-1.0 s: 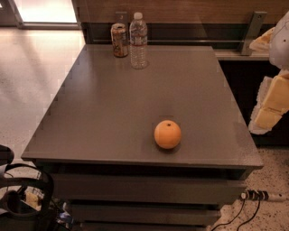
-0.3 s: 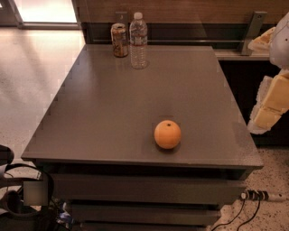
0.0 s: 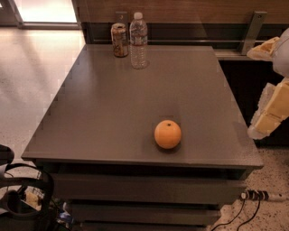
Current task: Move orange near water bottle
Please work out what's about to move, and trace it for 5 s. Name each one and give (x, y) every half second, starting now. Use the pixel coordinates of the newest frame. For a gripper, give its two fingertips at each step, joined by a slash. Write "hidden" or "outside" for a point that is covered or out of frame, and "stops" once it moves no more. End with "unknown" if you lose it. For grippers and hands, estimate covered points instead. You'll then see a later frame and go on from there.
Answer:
orange: (168, 134) (168, 134) (168, 134) (168, 134) (168, 134) (168, 134) (168, 134) (167, 132) (165, 133) (172, 118) (179, 102)
robot gripper: (248, 55)/(252, 135) (229, 75)/(232, 151) (214, 89)/(214, 161) (202, 94)/(199, 163) (190, 97)/(186, 164) (182, 99)/(178, 164) (173, 103)/(170, 161) (166, 113)/(163, 147) (162, 117)/(159, 143) (169, 103)/(166, 127) (176, 89)/(173, 111)

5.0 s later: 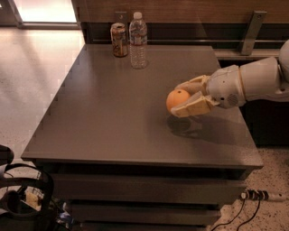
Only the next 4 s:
orange: (179, 102) (187, 78) (189, 60) (186, 50) (177, 51) (169, 59) (165, 62) (165, 62) (164, 60)
robot gripper: (176, 89)/(173, 111) (185, 67)/(181, 85) (187, 50)/(182, 66) (185, 40)/(179, 56) (176, 42)/(170, 56) (168, 50)/(162, 65) (164, 54)/(158, 68) (164, 53)/(157, 67) (163, 51)/(156, 67)

